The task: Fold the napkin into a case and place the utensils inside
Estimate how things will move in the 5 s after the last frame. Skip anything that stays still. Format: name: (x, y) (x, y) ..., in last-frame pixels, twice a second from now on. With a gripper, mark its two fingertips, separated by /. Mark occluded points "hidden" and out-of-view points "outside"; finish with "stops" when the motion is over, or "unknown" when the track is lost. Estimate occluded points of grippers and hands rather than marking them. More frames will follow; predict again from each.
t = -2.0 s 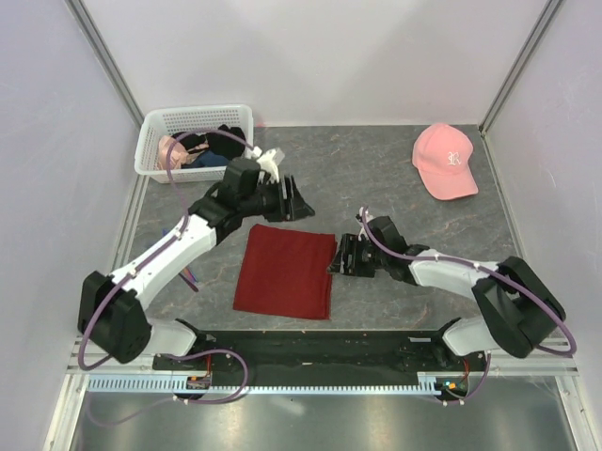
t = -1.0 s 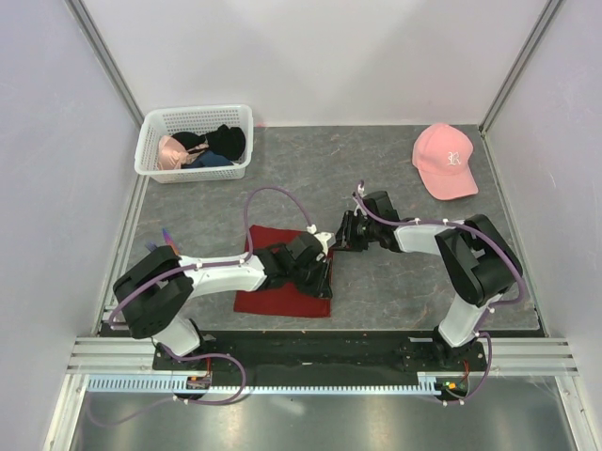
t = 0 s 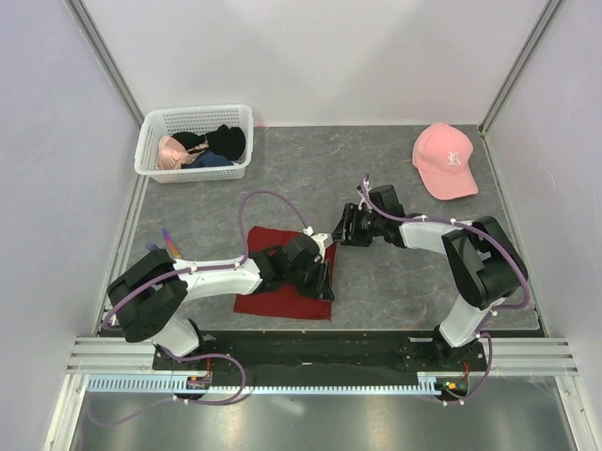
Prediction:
dark red napkin: (287, 273) (290, 275) (293, 274) (297, 267) (297, 267) (320, 270) stops
robot's left gripper: (330, 297)/(333, 298) (329, 306)/(331, 306) (342, 298)/(344, 299) (328, 260)/(334, 260) (281, 256)/(287, 253) (279, 267)/(285, 264) (250, 262)/(261, 255) (241, 267)/(251, 258) (241, 269)/(252, 259) (250, 267)/(264, 255) (260, 260)/(274, 246)
robot's right gripper: (330, 239)/(341, 242) (333, 242)/(337, 243) (331, 233)/(331, 233) (337, 218)/(352, 217) (327, 282)/(330, 282) (353, 274)/(360, 273) (298, 285)/(316, 275) (285, 316)/(297, 307) (289, 312)/(293, 308) (293, 309)/(293, 309) (297, 301)/(297, 301)

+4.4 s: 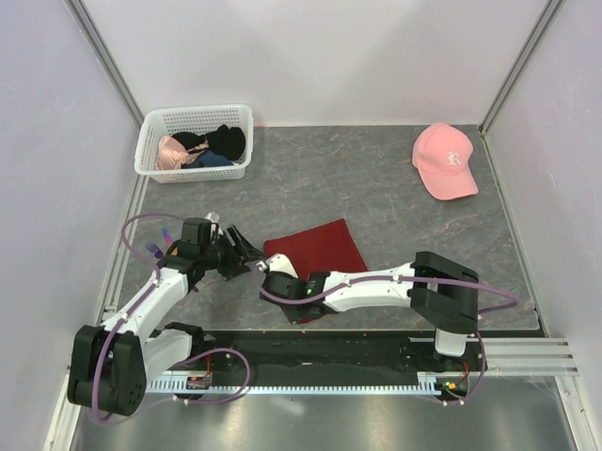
robot's left gripper: (249, 267)/(263, 255) (260, 261)/(273, 247) (261, 257)/(274, 244) (269, 253)/(281, 243) (263, 242)/(263, 242) (268, 244)/(268, 244) (279, 242)/(279, 242) (275, 235)/(275, 235) (277, 237)/(277, 237) (279, 238)/(279, 238) (276, 235)/(286, 235)
robot's right gripper: (293, 309)/(293, 309) (296, 301)/(296, 301) (298, 294)/(298, 294) (297, 291)/(297, 291) (294, 300)/(294, 300) (302, 302)/(302, 302) (314, 301)/(315, 301) (312, 297)/(324, 292) (295, 277)/(311, 269) (290, 266)/(300, 260) (295, 263)/(295, 263)

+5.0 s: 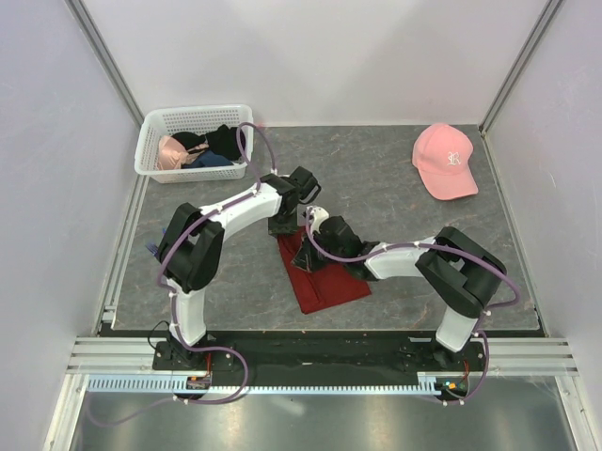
dark red napkin: (323, 265) (327, 266) (332, 265) (335, 264) (338, 263) (343, 263) stops
robot's left gripper: (277, 236)/(284, 235) (279, 229)/(296, 227) (287, 228)/(292, 228) (295, 230)/(297, 230) (303, 230)/(304, 230) (307, 230)/(308, 230) (309, 232)/(309, 232) stops
robot's right gripper: (294, 262)/(294, 262) (306, 260)/(306, 260) (315, 260)/(315, 260) (321, 261)/(321, 261) (322, 261)/(322, 261) (326, 260)/(331, 261) (325, 255)/(337, 254) (329, 275)/(341, 273) (336, 289)/(347, 289) (337, 290)/(342, 290) (344, 283)/(344, 283)

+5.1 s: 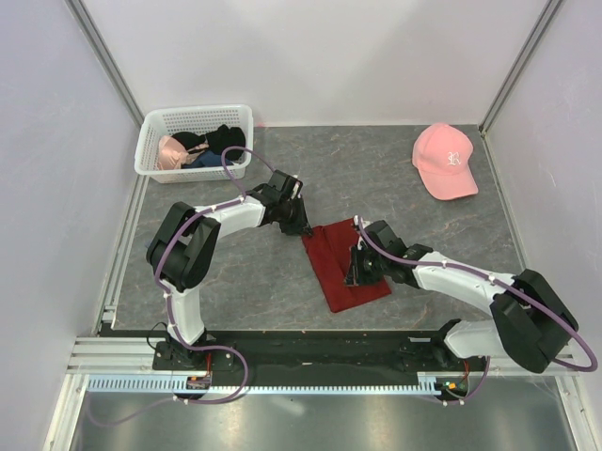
robot's left gripper: (312, 234)/(312, 234) (313, 236)/(314, 235) (320, 239)/(322, 238) (319, 237)/(321, 236) (319, 235)/(321, 234) (319, 234)/(321, 233) (320, 234)/(322, 234) (321, 234)/(324, 232) (321, 224)/(323, 223) (328, 228)/(328, 227) (335, 225)/(335, 225)
robot's right gripper: (345, 283)/(345, 283) (350, 285)/(350, 285) (350, 285)/(350, 285) (357, 283)/(357, 283) (351, 272)/(363, 271) (338, 290)/(340, 289) (339, 288)/(340, 288) (342, 303)/(342, 303) (342, 302)/(342, 302) (341, 302)/(341, 302) (336, 301)/(336, 301)

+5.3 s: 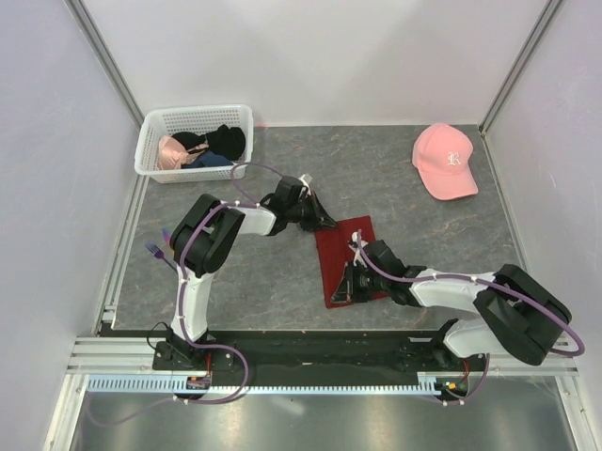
dark red napkin: (351, 261) (350, 261) (350, 261) (347, 261) (342, 261) (336, 261) (335, 262) (331, 261) stops
robot's left gripper: (336, 225)/(336, 225) (332, 226)/(339, 223) (340, 248)/(348, 247) (360, 279)/(375, 286) (363, 278)/(379, 287) (363, 289)/(378, 300) (363, 292)/(366, 294) (355, 293)/(355, 293) (348, 284)/(348, 284) (348, 284)/(354, 288) (345, 295)/(360, 305)
robot's right gripper: (331, 300)/(331, 300) (330, 266)/(338, 267) (378, 261)/(394, 266) (361, 281)/(370, 285) (383, 266)/(400, 277) (386, 264)/(404, 275) (380, 263)/(401, 275) (369, 261)/(388, 271) (355, 263)/(371, 273) (350, 263)/(365, 273) (365, 262)/(381, 274)

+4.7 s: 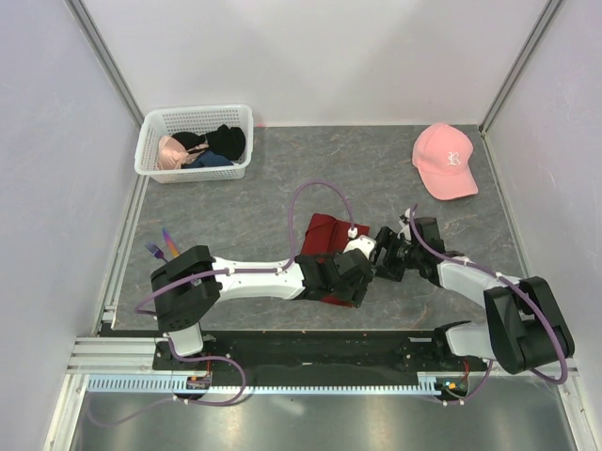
robot's left gripper: (343, 285)/(362, 296) (345, 298)/(358, 307) (347, 300)/(347, 300) (348, 294)/(348, 294) (347, 295)/(347, 295) (347, 297)/(347, 297) (351, 301)/(351, 301) (344, 270)/(348, 271) (324, 248)/(324, 248) (332, 249)/(332, 249) (336, 250)/(336, 250)
robot's right gripper: (356, 260)/(371, 272) (365, 264)/(382, 275) (362, 264)/(379, 276) (350, 269)/(365, 281) (348, 259)/(360, 269) (354, 250)/(360, 256) (363, 251)/(363, 251) (362, 248)/(362, 248) (361, 247)/(361, 247) (352, 239)/(352, 239) (333, 240)/(333, 240)

